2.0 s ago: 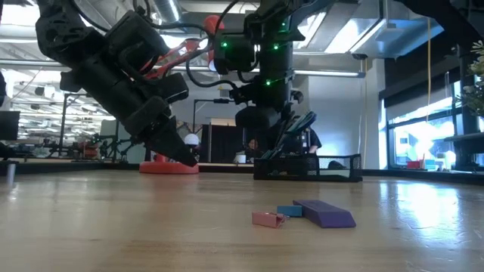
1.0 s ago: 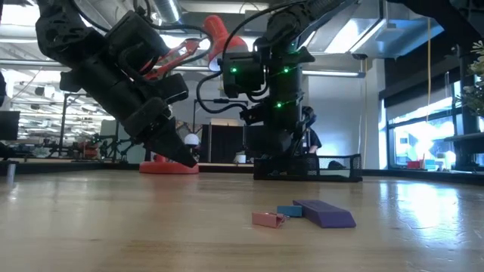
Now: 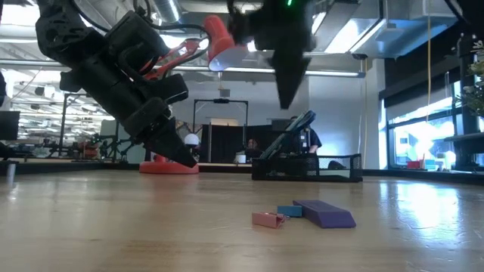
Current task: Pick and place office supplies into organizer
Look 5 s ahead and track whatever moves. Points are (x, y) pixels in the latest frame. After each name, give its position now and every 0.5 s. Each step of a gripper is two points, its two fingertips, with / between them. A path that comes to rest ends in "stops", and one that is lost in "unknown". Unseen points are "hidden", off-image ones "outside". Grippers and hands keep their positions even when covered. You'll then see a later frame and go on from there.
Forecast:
purple eraser: (324, 214) (324, 214) (324, 214) (324, 214) (329, 212) (335, 207) stops
robot's left gripper: (194, 166)/(195, 166) (193, 166)/(195, 165) (193, 166)/(195, 166) (193, 167)/(194, 166) (193, 167)/(194, 166) (192, 167)/(194, 166) (189, 170)/(190, 170) (176, 180)/(177, 180) (178, 178)/(179, 178) stops
robot's right gripper: (286, 108)/(289, 105) (314, 68)/(327, 78) (264, 44)/(306, 82) (296, 150)/(346, 160) (318, 229)/(364, 214) (357, 225)/(380, 201) (345, 231)/(342, 205) (338, 221)/(328, 203) (351, 97)/(327, 121) (364, 125)/(330, 139) (346, 145)/(324, 157)

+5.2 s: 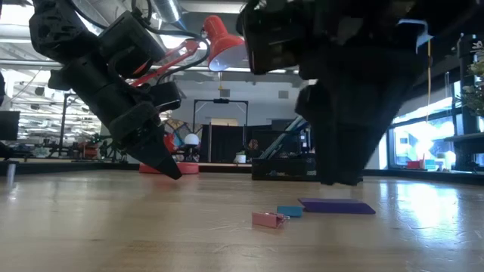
purple eraser: (337, 206) (337, 206) (337, 206) (333, 205) (328, 203) (319, 165) (302, 100) (284, 128) hidden hidden hidden
robot's right gripper: (345, 172)/(325, 179) (348, 199)/(330, 200) (361, 242)/(338, 225) (346, 234)/(334, 221) (341, 229)/(336, 224) (333, 177)/(330, 175) (306, 102)/(305, 100) (286, 130)/(285, 128) (289, 160)/(288, 157) (291, 168)/(290, 166) (296, 163)/(293, 154)

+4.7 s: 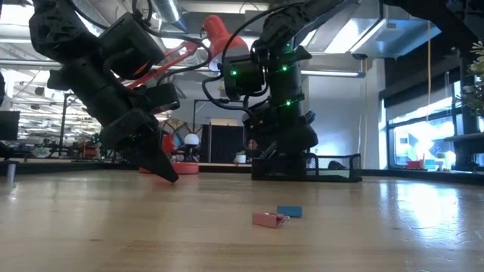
blue binder clip: (290, 211) (290, 211) (290, 211) (290, 211) (290, 211) (290, 211) (291, 211) (292, 211) (292, 211) (293, 211) (304, 187)
robot's right gripper: (293, 170)/(291, 164) (288, 146)/(285, 138) (262, 73)/(244, 80) (276, 69)/(228, 73) (342, 164)/(271, 151) (336, 181)/(262, 169) (335, 215)/(268, 207) (331, 225)/(286, 221) (316, 225)/(293, 223) (312, 224)/(294, 223) (311, 188)/(296, 186)

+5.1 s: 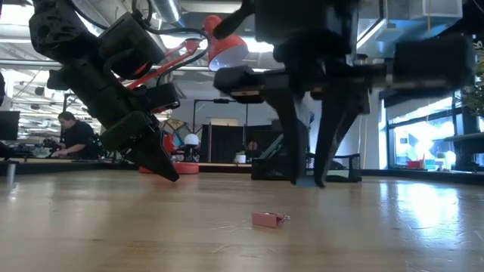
blue binder clip: (306, 181) (268, 101) (272, 145) hidden hidden hidden hidden hidden hidden hidden hidden
robot's right gripper: (311, 179)/(297, 177) (267, 104)/(263, 102) (279, 149)/(277, 146) (279, 156)/(278, 153) (281, 157)/(278, 152) (262, 120)/(258, 122) (244, 27)/(224, 44) (258, 71)/(227, 76) (255, 93)/(222, 98) (252, 90)/(217, 98) (244, 67)/(205, 87)

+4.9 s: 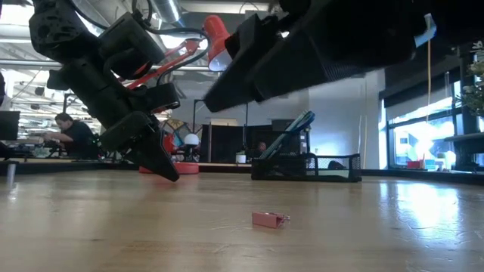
pink binder clip: (269, 220) (269, 220) (269, 220) (269, 220) (269, 211) (269, 197) (268, 189) hidden hidden hidden hidden
robot's left gripper: (177, 178)/(177, 180) (177, 178)/(177, 180) (177, 178)/(177, 180) (177, 178)/(177, 180) (177, 178)/(177, 180) (177, 178)/(177, 179) (177, 178)/(177, 180) (177, 178)/(177, 180) (199, 159)/(198, 159) (210, 144)/(210, 143) (211, 143)/(211, 142)
robot's right gripper: (247, 73)/(207, 91) (272, 107)/(224, 113) (280, 183)/(226, 170) (299, 231)/(245, 218) (289, 233)/(249, 221) (274, 230)/(257, 224) (257, 106)/(249, 109) (274, 126)/(273, 124) (274, 145)/(275, 143) stops

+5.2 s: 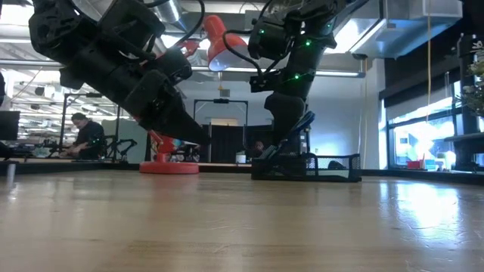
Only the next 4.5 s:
robot's left gripper: (211, 143)/(211, 142) (211, 143)/(211, 142) (210, 143)/(211, 142) (209, 145)/(210, 144) (209, 146)/(209, 145) (207, 148)/(207, 147) (211, 137)/(208, 134) (234, 122)/(232, 120) (201, 101)/(198, 93) (129, 103)/(125, 86)
robot's right gripper: (273, 146)/(275, 144) (273, 145)/(275, 144) (272, 146)/(274, 145) (272, 162)/(274, 160) (270, 164)/(272, 160) (267, 110)/(270, 110) (303, 61)/(299, 69) (341, 75)/(334, 83) (337, 83)/(333, 88) (330, 91)/(330, 93)

